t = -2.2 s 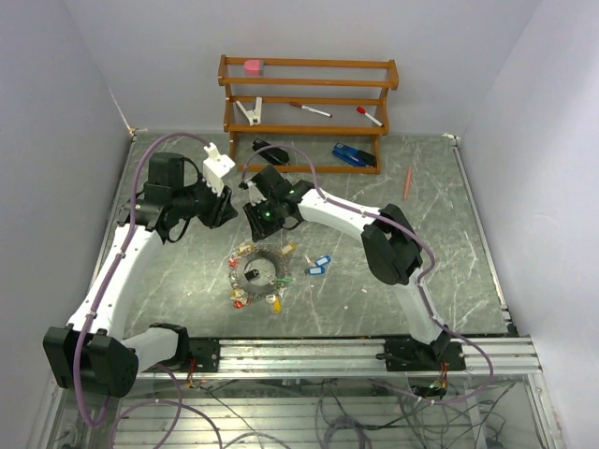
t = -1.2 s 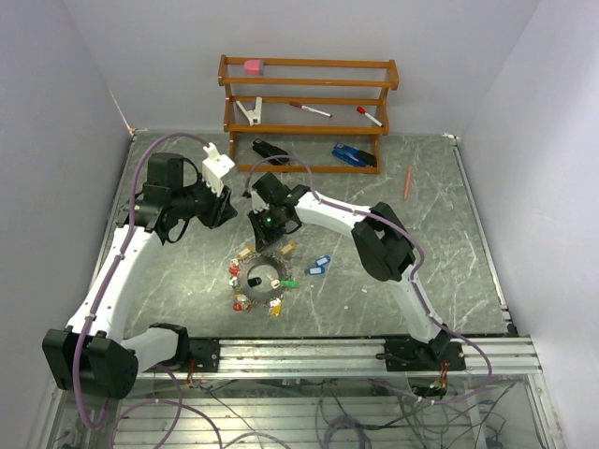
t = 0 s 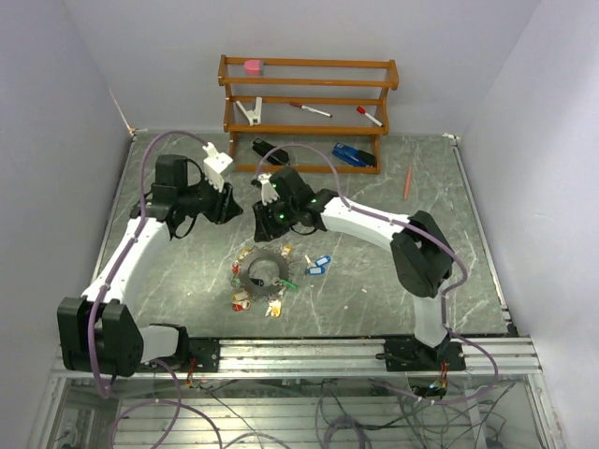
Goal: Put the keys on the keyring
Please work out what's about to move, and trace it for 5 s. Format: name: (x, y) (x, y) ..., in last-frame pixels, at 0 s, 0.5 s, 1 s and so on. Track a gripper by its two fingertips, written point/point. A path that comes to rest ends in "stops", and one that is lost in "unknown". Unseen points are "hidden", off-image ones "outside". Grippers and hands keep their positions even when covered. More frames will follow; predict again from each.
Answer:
large metal keyring with colored tags: (264, 271) (263, 271) (264, 271) (273, 271) (257, 237) (251, 241) (245, 226) (241, 220) (245, 215) (250, 212) (251, 212)
robot's left gripper: (235, 205)/(242, 211) (205, 190)/(214, 194) (200, 188)/(210, 192) (202, 188)/(212, 192) (213, 182)/(229, 190) (224, 181)/(243, 191) (219, 182)/(240, 199) (232, 188)/(246, 207) (240, 187)/(252, 206) (245, 193)/(250, 202) (249, 199)/(250, 200)
robot's right gripper: (256, 239)/(261, 236) (251, 251)/(259, 246) (254, 249)/(260, 244) (257, 246)/(257, 245) (253, 215)/(254, 214) (243, 216)/(243, 216) (248, 204)/(248, 203) (240, 188)/(241, 187) stops

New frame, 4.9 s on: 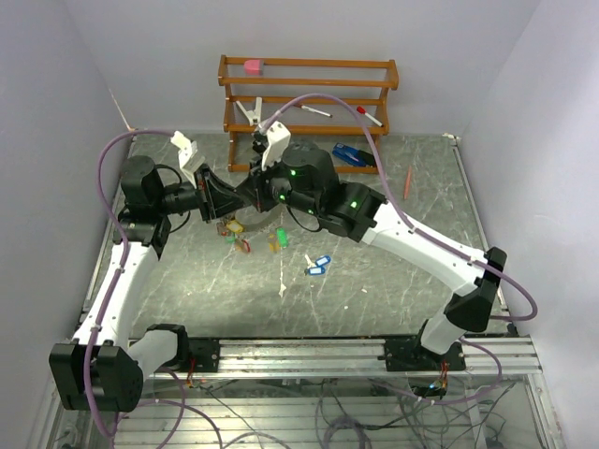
large metal keyring with colored tags: (251, 211) (251, 214) (247, 225) (239, 223) (236, 222) (234, 221) (233, 220) (233, 219) (232, 216) stops
key with blue tag: (314, 271) (314, 271) (314, 271) (314, 271) (314, 271) (314, 272) (311, 267) (307, 256) (297, 234) (275, 216) (252, 216)
robot's left gripper: (249, 198)/(250, 199) (248, 203)/(249, 204) (245, 217)/(245, 219) (238, 212)/(238, 213) (236, 212)/(237, 213) (234, 211)/(235, 212) (233, 210)/(234, 212) (233, 210)/(234, 211) (233, 206)/(234, 208) stops
robot's right gripper: (238, 188)/(238, 188) (247, 177)/(265, 168) (320, 192)/(337, 188) (321, 256)/(327, 255) (309, 268)/(316, 266) (306, 268)/(313, 266) (307, 268)/(311, 267) (310, 265)/(311, 265) (301, 225)/(302, 225) (279, 203)/(279, 202) (250, 215)/(250, 214)

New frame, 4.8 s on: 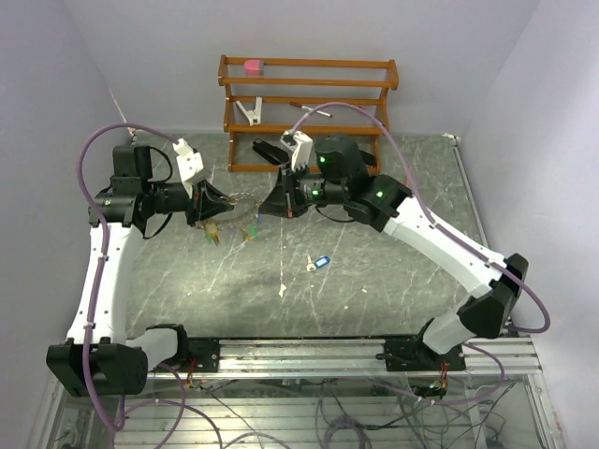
large metal keyring with colored tags: (231, 210) (228, 214) (231, 220) (235, 226) (239, 228) (240, 230) (240, 233) (240, 231) (229, 231) (229, 215) (231, 214)
key with blue tag: (258, 216) (244, 215) (240, 217) (239, 219) (243, 220) (239, 225) (237, 230) (240, 229) (248, 234) (253, 235) (252, 231)
robot's left gripper: (232, 203)/(233, 205) (233, 206)/(233, 208) (233, 208)/(233, 210) (234, 222)/(234, 224) (237, 223)/(237, 225) (240, 222)/(240, 224) (240, 220)/(240, 222) (238, 224)/(238, 226) (233, 228)/(233, 230) (228, 206)/(229, 208) (234, 208)/(234, 210)
robot's right gripper: (260, 209)/(261, 209) (245, 206)/(245, 205) (234, 201)/(235, 200) (236, 207)/(237, 207) (243, 208)/(243, 207) (238, 217)/(238, 217) (239, 218)/(239, 218) (239, 212)/(239, 212) (248, 221)/(248, 220) (253, 224)/(254, 224) (256, 220)/(256, 220)

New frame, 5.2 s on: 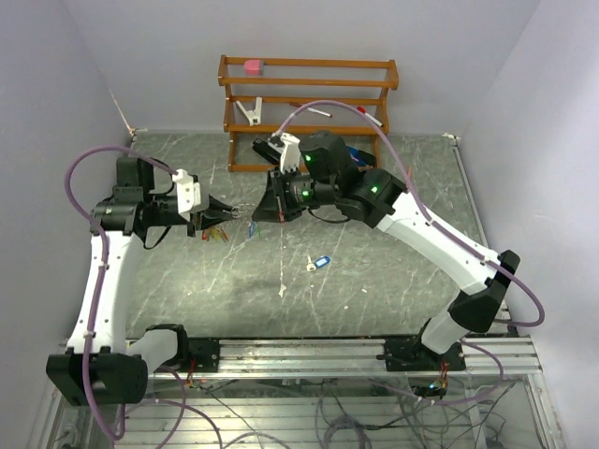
large metal keyring with colored tags: (232, 217) (239, 235) (236, 224) (232, 214) (230, 213) (228, 215) (228, 220) (236, 238) stops
key with blue tag: (251, 228) (260, 228) (270, 256) (279, 285) (282, 289) (282, 285) stops
robot's left gripper: (236, 212)/(236, 214) (238, 227)/(238, 229) (238, 217)/(238, 219) (230, 207)/(230, 209) (220, 205)/(221, 206) (220, 204)/(220, 206) (222, 211)/(223, 212) (233, 226)/(233, 227) stops
robot's right gripper: (254, 217)/(254, 216) (260, 216)/(261, 216) (277, 243)/(278, 242) (284, 277)/(284, 277) (281, 286)/(281, 286) (283, 277)/(292, 274) (291, 188)/(299, 184) (241, 213)/(245, 207) (227, 214)/(230, 209) (222, 220)/(224, 216) (222, 220)/(223, 219)

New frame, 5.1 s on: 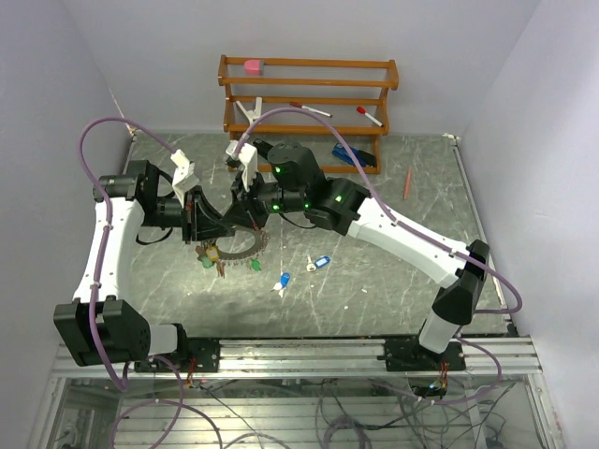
large metal keyring with colored tags: (238, 240) (237, 239) (240, 246) (243, 252) (239, 252) (240, 251) (240, 249) (246, 247) (244, 248) (245, 250) (250, 254)
robot's left gripper: (235, 229)/(235, 231) (235, 228)/(235, 229) (239, 235)/(239, 237) (242, 240)/(242, 241) (240, 241)/(240, 243) (242, 241)/(242, 243) (243, 239)/(243, 240) (246, 234)/(246, 235) (246, 230)/(246, 232) (246, 227)/(246, 232) (247, 226)/(246, 233)
robot's right gripper: (222, 220)/(223, 219) (221, 219)/(222, 218) (223, 223)/(224, 222) (233, 230)/(236, 223) (240, 230)/(242, 227) (246, 250)/(251, 234) (244, 245)/(248, 231) (247, 231)/(249, 225) (247, 227)/(248, 225) (251, 225)/(251, 223) (257, 230)/(258, 229)

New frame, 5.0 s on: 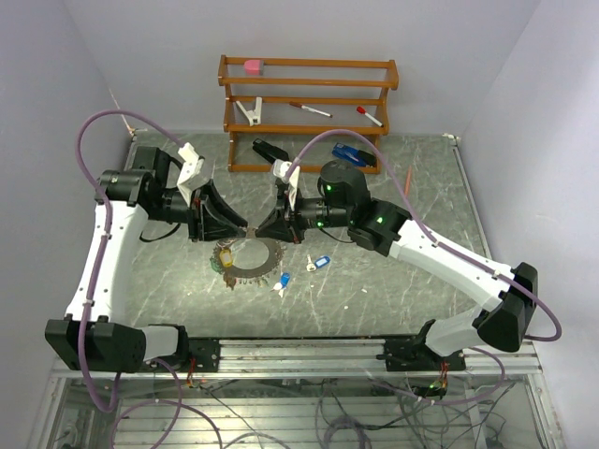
robot's left gripper: (247, 226)/(246, 233) (247, 226)/(246, 234) (242, 201)/(246, 223) (238, 206)/(241, 228) (236, 215)/(237, 243) (239, 212)/(240, 239) (240, 222)/(241, 237) (240, 224)/(241, 233) (240, 222)/(241, 231) (243, 219)/(244, 228) (246, 217)/(247, 225)

